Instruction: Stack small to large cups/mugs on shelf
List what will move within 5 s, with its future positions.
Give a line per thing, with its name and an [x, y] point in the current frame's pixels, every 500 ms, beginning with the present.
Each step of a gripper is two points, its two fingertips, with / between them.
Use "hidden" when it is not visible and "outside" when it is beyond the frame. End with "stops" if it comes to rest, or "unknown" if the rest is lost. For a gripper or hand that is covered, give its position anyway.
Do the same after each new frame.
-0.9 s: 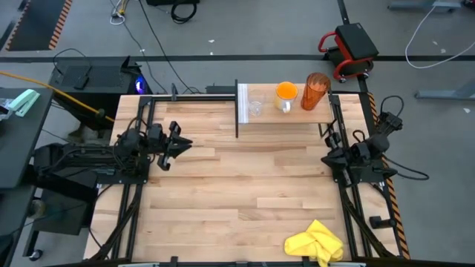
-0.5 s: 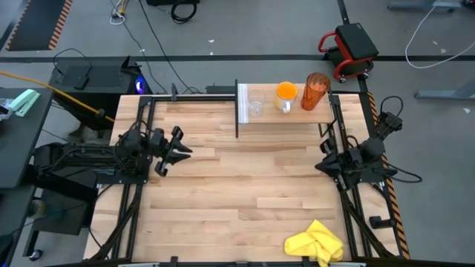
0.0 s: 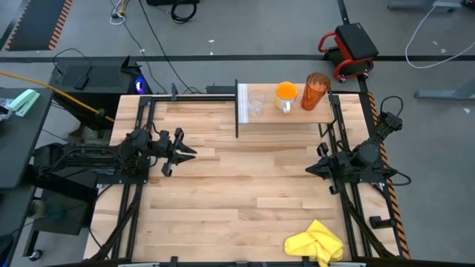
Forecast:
robot's left gripper: [197, 153]/[196, 157] [180, 148]/[178, 153] [166, 149]/[163, 154] [161, 149]/[158, 155] [161, 151]/[158, 156] [179, 156]/[177, 160] [184, 161]/[182, 165] stops
robot's right gripper: [305, 170]/[305, 170] [306, 169]/[306, 169] [307, 168]/[307, 167] [313, 161]/[312, 160] [315, 150]/[315, 149] [303, 164]/[303, 163] [299, 168]/[299, 167] stops

